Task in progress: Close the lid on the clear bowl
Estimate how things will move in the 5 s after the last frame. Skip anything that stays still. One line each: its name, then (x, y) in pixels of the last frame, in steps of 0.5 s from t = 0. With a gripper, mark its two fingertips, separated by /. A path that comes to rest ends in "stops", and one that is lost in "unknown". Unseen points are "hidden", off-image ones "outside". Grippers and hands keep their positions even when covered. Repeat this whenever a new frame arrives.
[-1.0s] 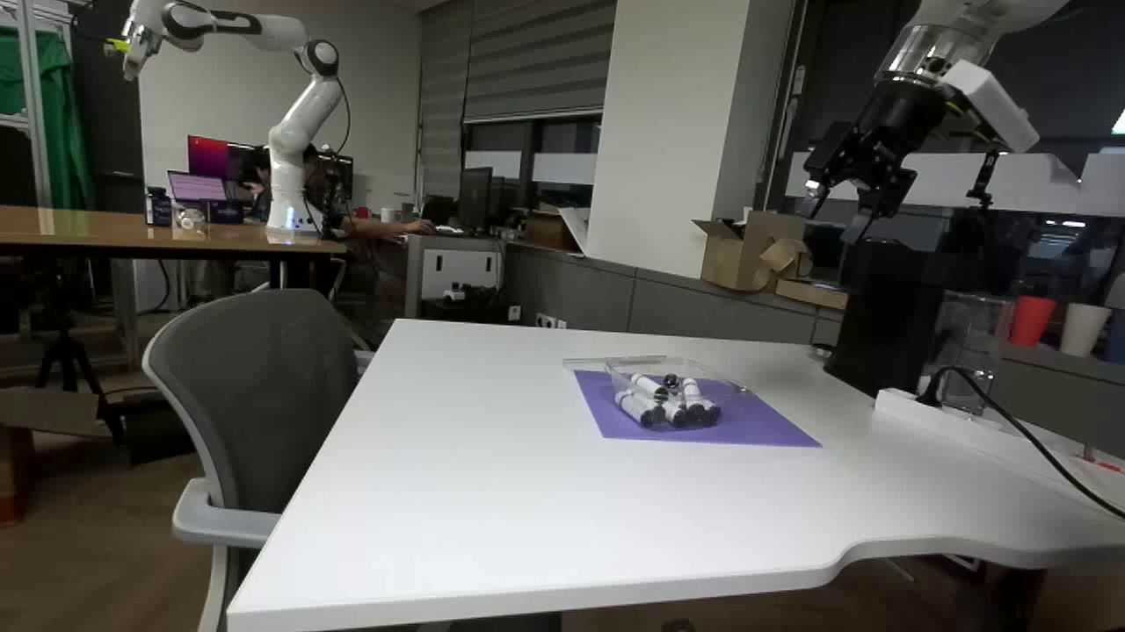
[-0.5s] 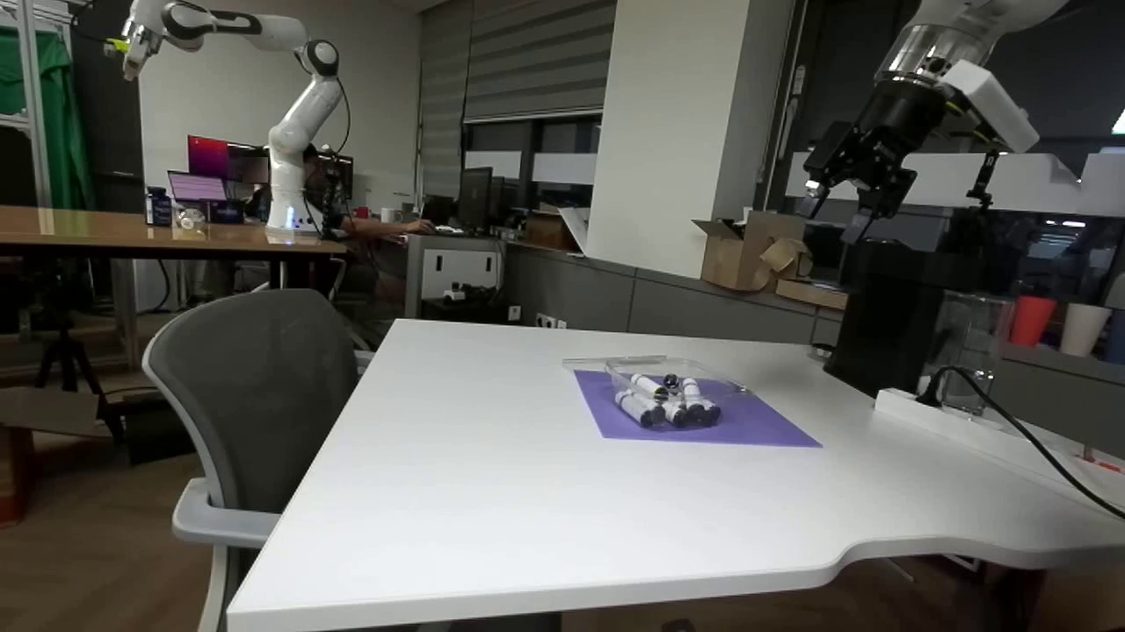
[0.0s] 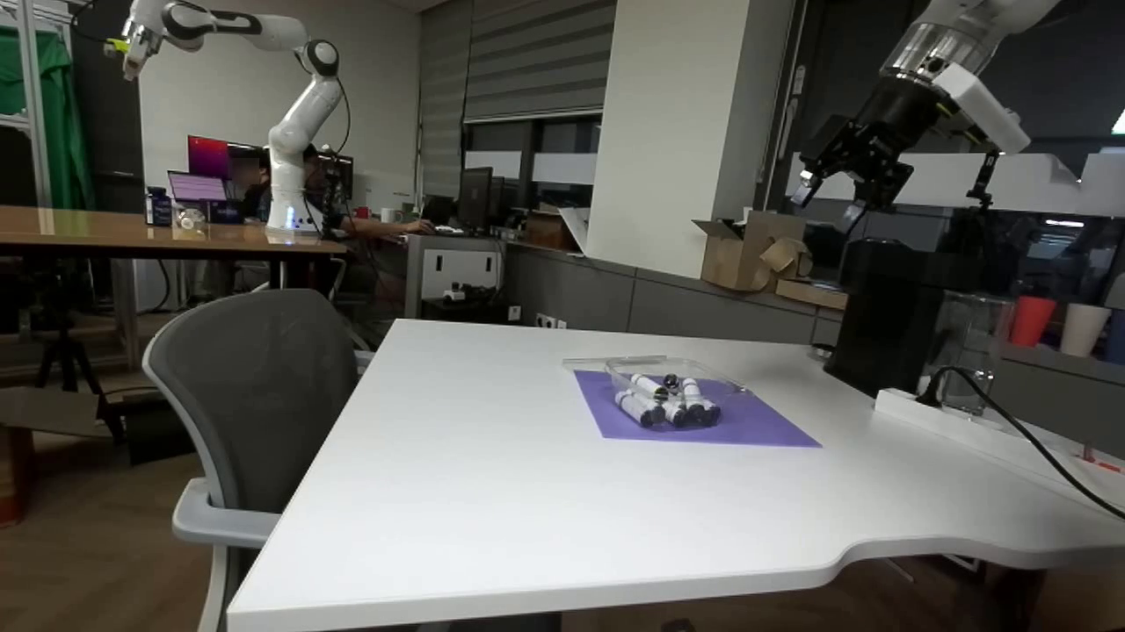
clear plastic lid: (621, 363) (621, 363) (621, 363) (621, 363) (621, 363) (621, 363) (621, 363) (621, 363) (617, 347) (619, 321) (632, 310)
gripper: (840, 229)/(800, 206) (807, 241)/(773, 218) (773, 301)/(739, 282) (767, 308)/(733, 289) (756, 326)/(723, 306) (709, 360)/(683, 332) (681, 377)/(661, 341) (667, 377)/(652, 337) (645, 349)/(635, 307) (635, 320)/(636, 272) (644, 281)/(650, 229)

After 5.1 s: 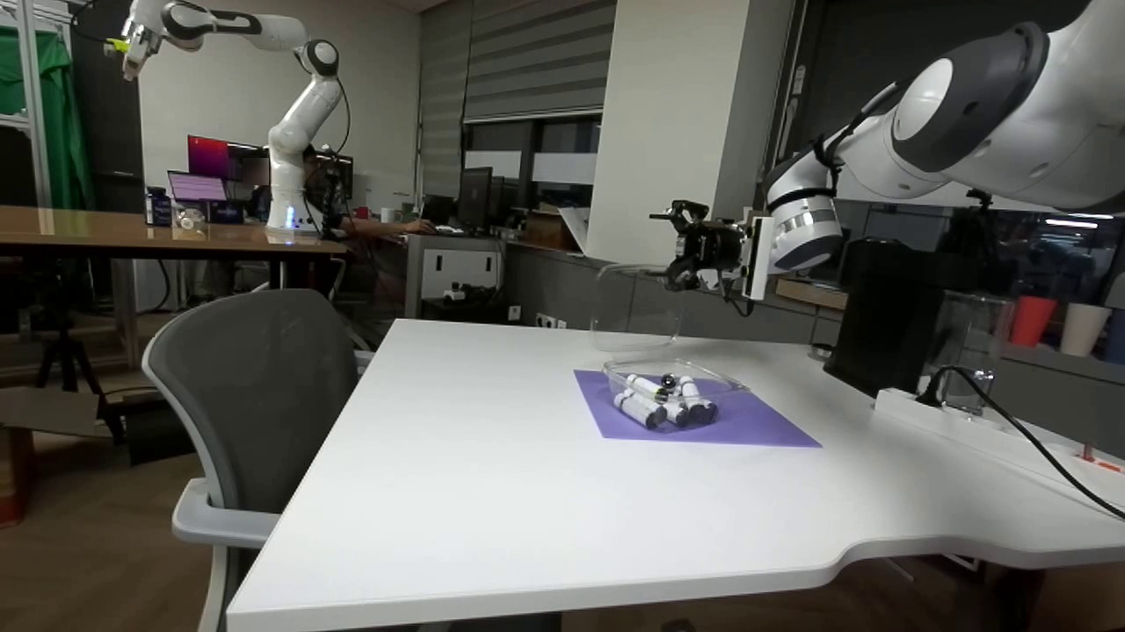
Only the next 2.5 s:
clear plastic lid: (636, 309) (650, 313) (666, 331) (675, 374) stops
gripper: (647, 274)/(652, 222) (669, 268)/(663, 214) (713, 309)/(690, 260) (764, 304)/(729, 261) (773, 268)/(739, 239) (747, 249)/(719, 232)

